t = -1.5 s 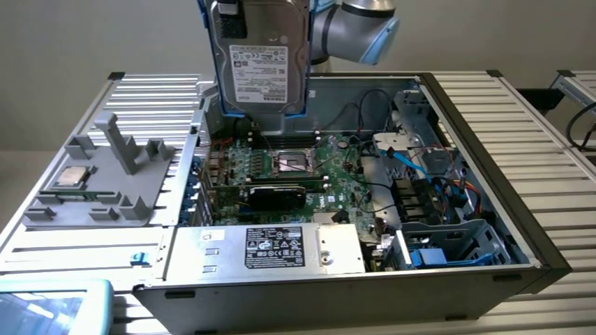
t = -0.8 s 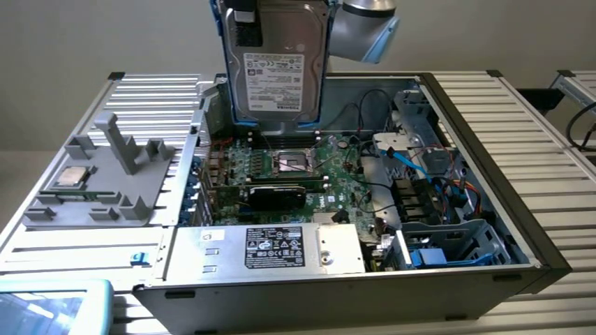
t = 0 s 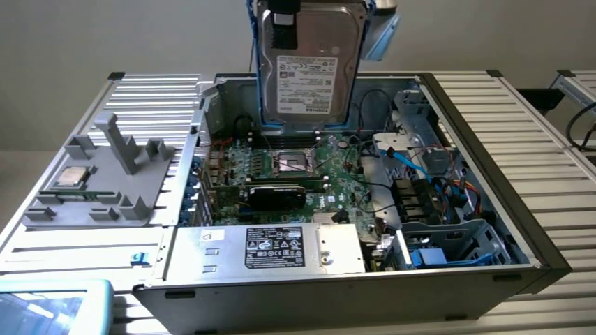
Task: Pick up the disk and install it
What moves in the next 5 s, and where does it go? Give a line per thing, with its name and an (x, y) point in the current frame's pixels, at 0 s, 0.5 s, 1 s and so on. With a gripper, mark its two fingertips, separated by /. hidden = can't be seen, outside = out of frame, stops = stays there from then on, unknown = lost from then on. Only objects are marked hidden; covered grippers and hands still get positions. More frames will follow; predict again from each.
hard disk in blue caddy: (307, 64) (327, 66) (346, 67) (365, 69) (385, 71) (396, 77) (407, 84) (418, 90) (431, 100) (448, 110) (470, 120)
gripper: (280, 36)/(279, 49) (301, 36)/(301, 49) (322, 36)/(323, 49) (339, 38)/(342, 50) (356, 41)/(360, 53) (376, 42)/(381, 54) (386, 49)/(392, 61) (393, 57)/(400, 71) (400, 66)/(408, 81) (416, 75)/(425, 91) (438, 82)/(450, 99)

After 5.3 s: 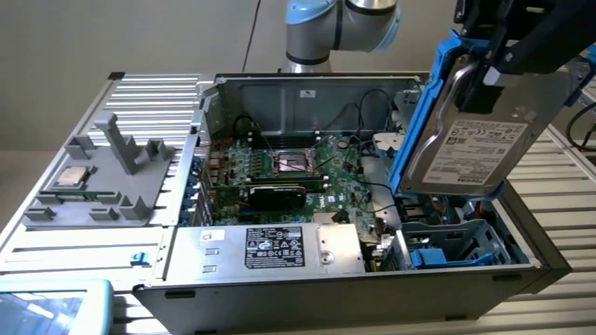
hard disk in blue caddy: (483, 126) (495, 137) (507, 148) (516, 158) (512, 164) (507, 169) (503, 175) (498, 181) (497, 177) stops
gripper: (452, 87)/(466, 105) (477, 98)/(493, 117) (494, 110)/(511, 131) (496, 122)/(514, 143) (493, 131)/(510, 152) (489, 139)/(505, 160) (485, 146)/(500, 168) (481, 150)/(495, 172) (478, 147)/(492, 169) stops

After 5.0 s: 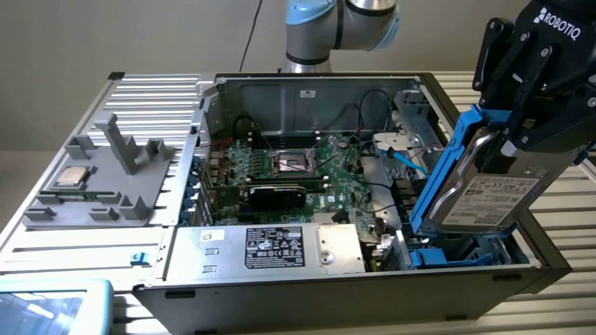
hard disk in blue caddy: (496, 176) (494, 174) (491, 173) (489, 172) (489, 173) (488, 173) (487, 174) (487, 175) (486, 178) stops

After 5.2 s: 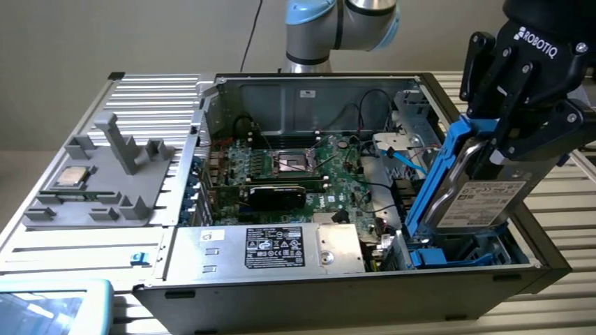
hard disk in blue caddy: (484, 181) (483, 184) (482, 187) (481, 188) (481, 188) (481, 189) (480, 190) (479, 192) stops
gripper: (467, 153)/(481, 173) (467, 155)/(481, 175) (466, 158)/(480, 179) (465, 160)/(479, 181) (465, 160)/(479, 181) (465, 160)/(479, 181) (464, 163)/(477, 183) (462, 165)/(476, 186) stops

